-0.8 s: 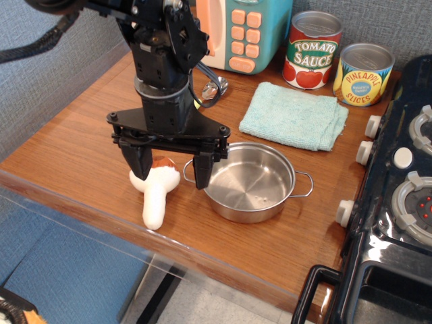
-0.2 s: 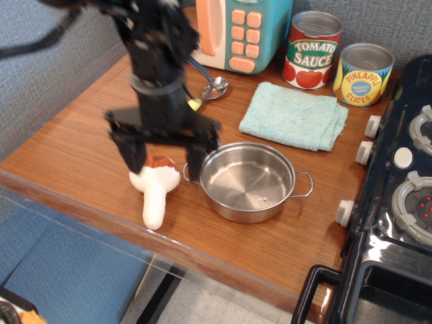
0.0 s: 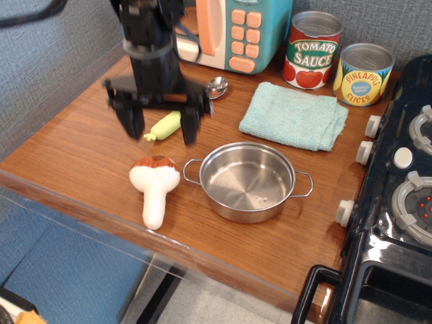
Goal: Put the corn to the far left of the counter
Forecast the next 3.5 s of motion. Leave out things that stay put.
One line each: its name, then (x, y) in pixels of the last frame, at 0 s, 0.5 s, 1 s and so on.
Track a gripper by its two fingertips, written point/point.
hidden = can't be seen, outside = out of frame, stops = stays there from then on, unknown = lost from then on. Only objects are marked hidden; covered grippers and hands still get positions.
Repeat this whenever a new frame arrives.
spoon with yellow-green corn-like handle: (185, 111) (185, 111) (184, 114) (181, 119) (96, 94) (63, 120) (60, 130) (63, 131)
black robot gripper: (136, 138)/(190, 144) (153, 125)/(197, 134) (166, 118)/(199, 127) (171, 121)/(193, 127) (89, 93)/(110, 97) (56, 122)/(76, 127) (53, 132)/(73, 138) (47, 130)/(81, 140)

